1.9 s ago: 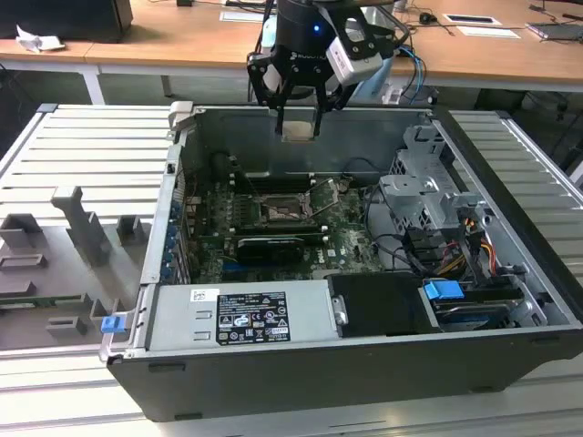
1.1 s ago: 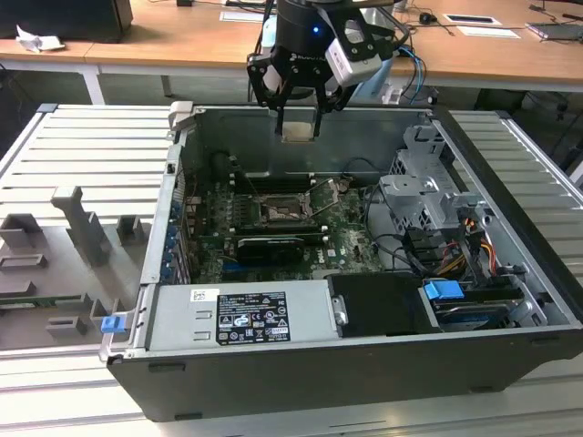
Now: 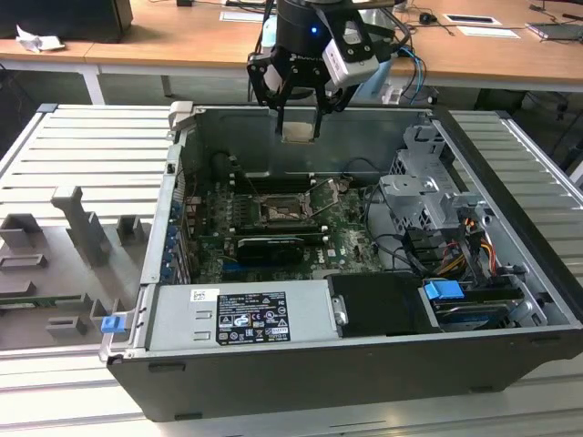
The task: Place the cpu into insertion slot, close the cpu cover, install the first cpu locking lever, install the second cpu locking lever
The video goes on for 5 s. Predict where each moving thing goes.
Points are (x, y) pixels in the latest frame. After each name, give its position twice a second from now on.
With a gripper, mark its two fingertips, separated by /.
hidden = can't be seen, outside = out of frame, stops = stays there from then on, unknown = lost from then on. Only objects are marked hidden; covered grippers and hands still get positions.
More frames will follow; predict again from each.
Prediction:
gripper: (313, 138)/(282, 136) (313, 140)/(282, 138) (313, 141)/(283, 137) (314, 142)/(284, 137) (315, 143)/(285, 137) (316, 144)/(286, 136) (316, 146)/(288, 136) (316, 148)/(290, 137) (316, 151)/(291, 139) stops

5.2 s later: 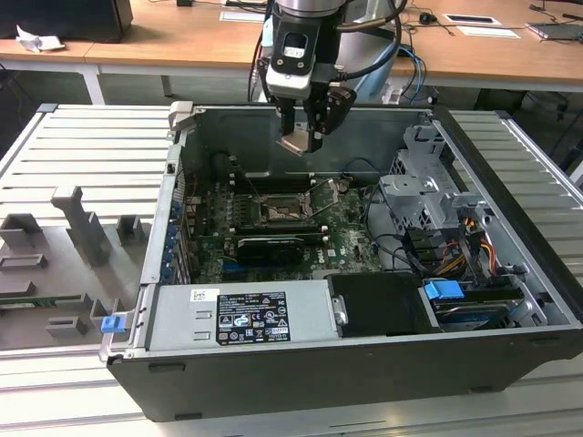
gripper: (312, 153)/(289, 139) (312, 154)/(290, 140) (312, 155)/(291, 140) (311, 157)/(292, 141) (311, 157)/(292, 142) (311, 158)/(292, 142) (311, 159)/(294, 142) (311, 160)/(295, 143) (310, 162)/(296, 144) stops

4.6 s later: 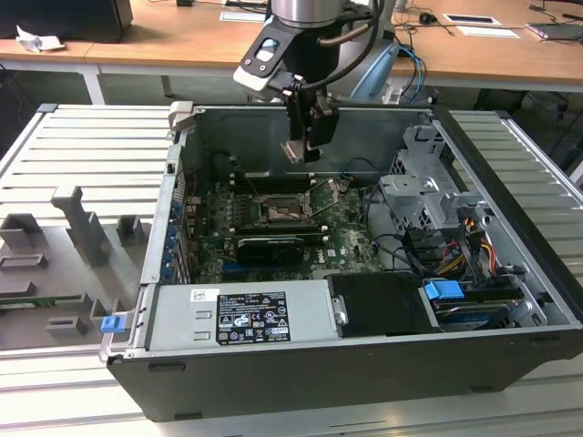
square silver CPU chip: (301, 150) (301, 152) (301, 153) (301, 153) (301, 154) (302, 156) (303, 158) (301, 163) (300, 165) stops
gripper: (309, 164)/(298, 146) (309, 166)/(298, 147) (309, 167)/(298, 148) (308, 167)/(299, 148) (308, 168)/(300, 149) (306, 170)/(303, 151) (306, 174)/(302, 154) (303, 178)/(300, 159) (303, 180)/(300, 161) stops

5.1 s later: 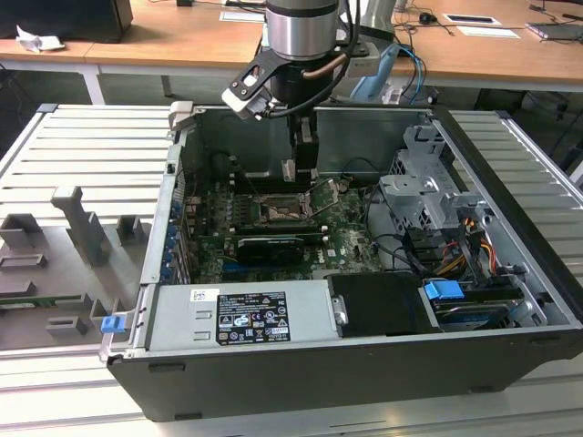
square silver CPU chip: (299, 169) (298, 174) (298, 177) (298, 179) (297, 184) (295, 188) (291, 192) (288, 196) (286, 199) stops
gripper: (302, 185)/(299, 166) (301, 189)/(298, 169) (301, 193)/(298, 174) (301, 195)/(298, 175) (300, 198)/(297, 179) (298, 203)/(295, 184) (293, 207)/(291, 187) (288, 210)/(286, 191) (287, 214)/(285, 195) stops

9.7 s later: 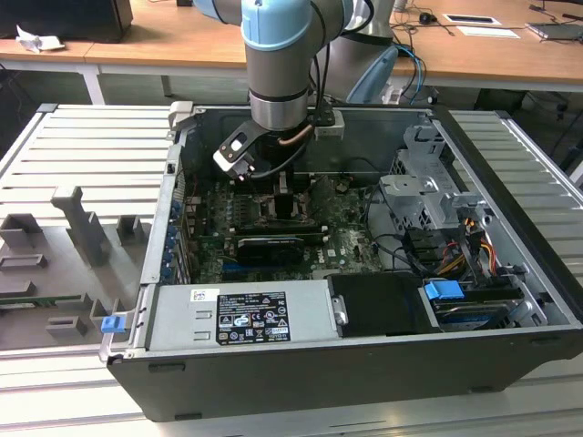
gripper: (284, 223)/(282, 202) (284, 222)/(283, 201) (284, 220)/(283, 199) (284, 217)/(283, 199) (284, 212)/(283, 204) (284, 207)/(284, 207) (284, 207)/(284, 206) (284, 206)/(284, 206) (284, 205)/(284, 205) (284, 204)/(284, 204) (287, 202)/(287, 201)

